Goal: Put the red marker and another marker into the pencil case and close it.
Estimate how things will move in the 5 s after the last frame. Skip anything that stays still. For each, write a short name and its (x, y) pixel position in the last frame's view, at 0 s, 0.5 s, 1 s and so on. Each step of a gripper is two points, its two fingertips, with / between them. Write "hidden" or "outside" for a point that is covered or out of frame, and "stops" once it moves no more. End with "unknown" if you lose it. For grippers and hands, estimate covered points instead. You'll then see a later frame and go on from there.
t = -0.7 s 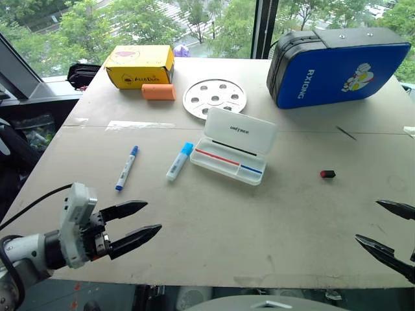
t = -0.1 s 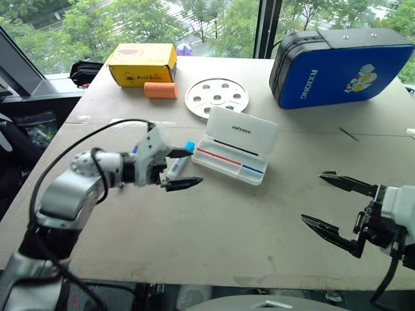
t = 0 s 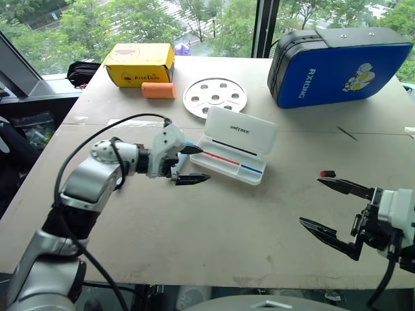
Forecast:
translucent white pencil case: (235, 147) (232, 145) (237, 148) (254, 160) (255, 159) (255, 159) (255, 159) (255, 159) (254, 159) (254, 156) (257, 154)
white marker with dark blue cap: (128, 168) hidden hidden (128, 168) (128, 168) (129, 167) (144, 161) (198, 158) (249, 166) (251, 165) (255, 161)
left gripper: (204, 150)/(211, 177) (211, 160)/(215, 175) (223, 173)/(225, 179) (242, 186)/(245, 193) (192, 166)/(206, 171) (132, 155)/(154, 157) (139, 164)/(151, 164) (194, 160)/(197, 163) (241, 161)/(245, 171) (217, 155)/(226, 167) (183, 160)/(192, 162)
right gripper: (316, 179)/(299, 218) (320, 190)/(301, 228) (323, 201)/(303, 238) (326, 204)/(305, 240) (316, 192)/(297, 229) (304, 178)/(288, 218) (304, 177)/(288, 216) (322, 183)/(304, 220) (344, 187)/(324, 224) (338, 181)/(320, 220) (324, 173)/(309, 212)

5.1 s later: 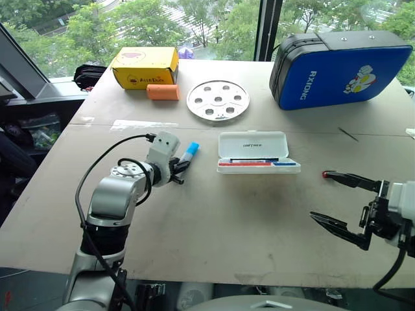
light blue highlighter: (185, 161) (228, 161) (251, 169) (245, 180) (242, 181) (241, 179) stops
small red and black marker: (328, 174) (328, 174) (328, 174) (328, 174) (328, 174) (328, 174) (328, 173) (319, 172) (294, 179) (279, 184) (275, 184)
left gripper: (185, 161)/(191, 163) (226, 160)/(231, 166) (247, 166)/(251, 176) (241, 176)/(245, 187) (239, 175)/(243, 193) (231, 170)/(236, 200) (219, 176)/(224, 212) (218, 185)/(224, 224) (213, 180)/(222, 216) (210, 179)/(220, 214) (205, 182)/(217, 214)
right gripper: (324, 173)/(309, 212) (332, 180)/(313, 218) (338, 186)/(316, 223) (339, 189)/(317, 225) (341, 189)/(318, 226) (334, 176)/(316, 210) (323, 162)/(317, 186) (316, 170)/(317, 180) (292, 176)/(293, 184) (283, 166)/(283, 174) (284, 130)/(283, 136)

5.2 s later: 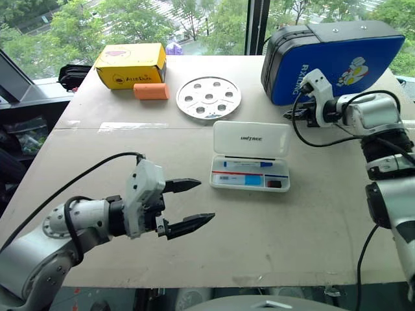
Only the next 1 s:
translucent white pencil case: (251, 157) (253, 164) (255, 174)
left gripper: (202, 183)/(215, 214) (194, 183)/(208, 213) (187, 184)/(201, 214)
right gripper: (284, 113)/(283, 117) (275, 139)/(273, 143) (269, 166)/(268, 171)

